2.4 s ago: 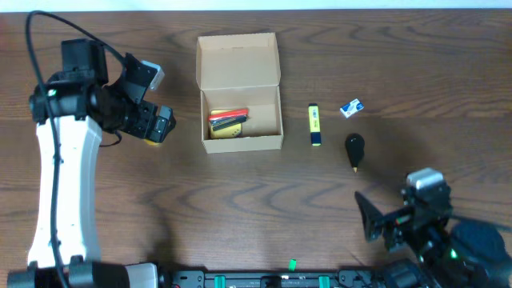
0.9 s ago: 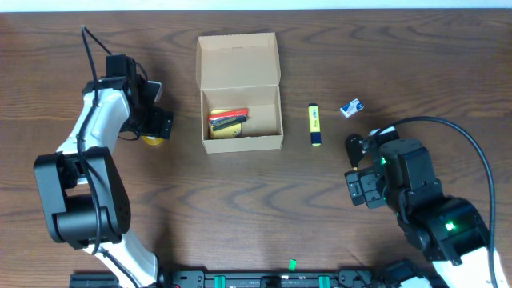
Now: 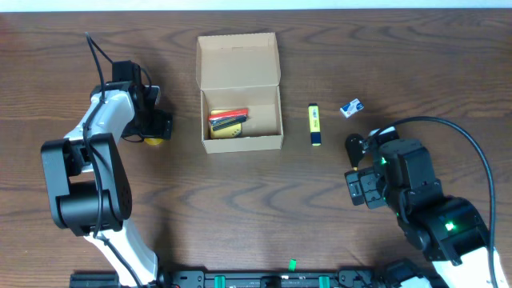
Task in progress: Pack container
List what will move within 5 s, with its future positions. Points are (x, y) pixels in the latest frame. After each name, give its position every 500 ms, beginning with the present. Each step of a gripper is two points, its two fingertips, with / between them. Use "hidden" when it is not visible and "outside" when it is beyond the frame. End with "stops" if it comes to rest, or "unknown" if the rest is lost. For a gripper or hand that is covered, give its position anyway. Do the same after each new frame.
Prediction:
yellow tape roll: (153, 136) (153, 136) (153, 136) (146, 99) hidden hidden hidden hidden (266, 117) stops
robot's left gripper: (137, 130)/(167, 132) (140, 134)/(165, 135) (144, 134)/(161, 134) (138, 96)/(157, 96) (260, 91)/(274, 104) (257, 98)/(272, 107) (257, 105)/(273, 109) (258, 102)/(275, 106) (255, 102)/(277, 108) (253, 112)/(268, 116) (222, 104)/(240, 110)

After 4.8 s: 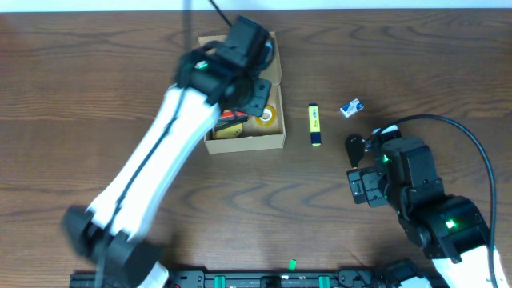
black correction tape dispenser: (354, 150) (354, 150) (354, 150) (354, 150) (354, 150) (354, 150) (354, 150) (354, 150) (343, 127) (325, 89) hidden
robot's left gripper: (242, 93)/(261, 99) (191, 139)/(209, 147) (159, 146)/(207, 173) stops
robot's right gripper: (355, 172)/(400, 160) (355, 172)/(400, 159) (355, 169)/(401, 156) (324, 181)/(362, 163) (331, 154)/(372, 149) (342, 150)/(378, 147) (338, 153)/(367, 149) (340, 150)/(361, 147) (343, 150)/(357, 149) (326, 88)/(342, 85) (242, 85)/(255, 75)

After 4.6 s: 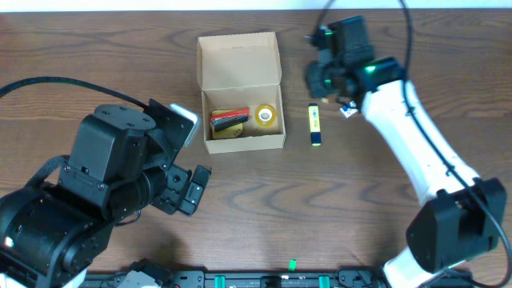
robot's right gripper: (308, 78)/(323, 73) (235, 98)/(247, 87) (226, 123)/(231, 109) (223, 132)/(225, 116) (223, 134)/(225, 115) (221, 138)/(225, 110) (225, 110)/(239, 82) (309, 76)/(343, 62) (344, 102)/(377, 88) (339, 118)/(366, 101) (336, 110)/(362, 94)

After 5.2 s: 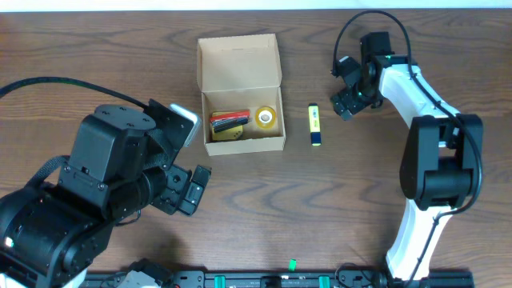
small blue and white staple box: hidden hidden hidden (343, 95) hidden hidden hidden hidden (261, 134) stops
robot's right gripper: (338, 111)/(363, 94) (338, 116)/(362, 101) (343, 112)/(356, 105) (338, 101)/(353, 96) (271, 85)/(288, 78) (256, 117)/(274, 113) (258, 124)/(275, 121) (255, 126)/(279, 123) (246, 111)/(271, 107) (298, 89)/(328, 89) (305, 124)/(327, 124)

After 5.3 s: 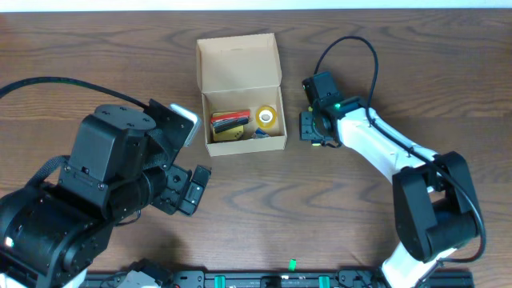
yellow highlighter with dark cap: (314, 125) (314, 120) (311, 109) (302, 76) (271, 63) (242, 101) (237, 105) stops
robot's left gripper: (160, 144)/(208, 170) (160, 144)/(208, 170) (160, 144)/(208, 170) (160, 144)/(208, 170) (160, 144)/(208, 170) (160, 144)/(208, 170) (160, 144)/(208, 170) (160, 144)/(208, 170) (162, 139)/(210, 166) (116, 107)/(172, 108) (131, 70)/(143, 66)
robot's right gripper: (306, 129)/(327, 129) (305, 125)/(326, 126) (312, 127)/(318, 127) (305, 61)/(312, 60) (242, 96)/(246, 89) (240, 110)/(241, 103) (238, 115)/(240, 86) (243, 69)/(243, 69) (328, 51)/(328, 51) (313, 51)/(319, 50) (308, 53)/(308, 53)

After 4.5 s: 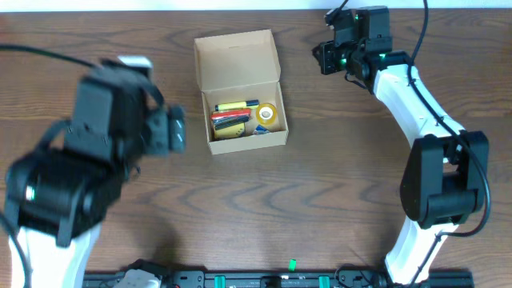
cardboard box with hinged lid: (241, 92) (241, 92) (241, 92) (242, 90) (243, 88) (244, 98) (244, 112) (245, 117) stops
robot's left gripper: (116, 107)/(172, 108) (131, 70)/(143, 66) (168, 57)/(168, 57) (196, 71)/(196, 70) (207, 58)/(208, 57) (206, 44)/(206, 44) (205, 78)/(206, 78) (198, 91)/(198, 91) (194, 94)/(195, 94) (200, 99)/(201, 99) (208, 131)/(208, 131)
robot's right gripper: (313, 51)/(319, 50) (308, 53)/(308, 53) (287, 61)/(287, 61) (276, 70)/(276, 70) (268, 60)/(268, 60) (275, 37)/(275, 37) (269, 84)/(269, 84) (283, 85)/(283, 85) (271, 124)/(271, 124) (275, 130)/(275, 130) (286, 107)/(286, 107)

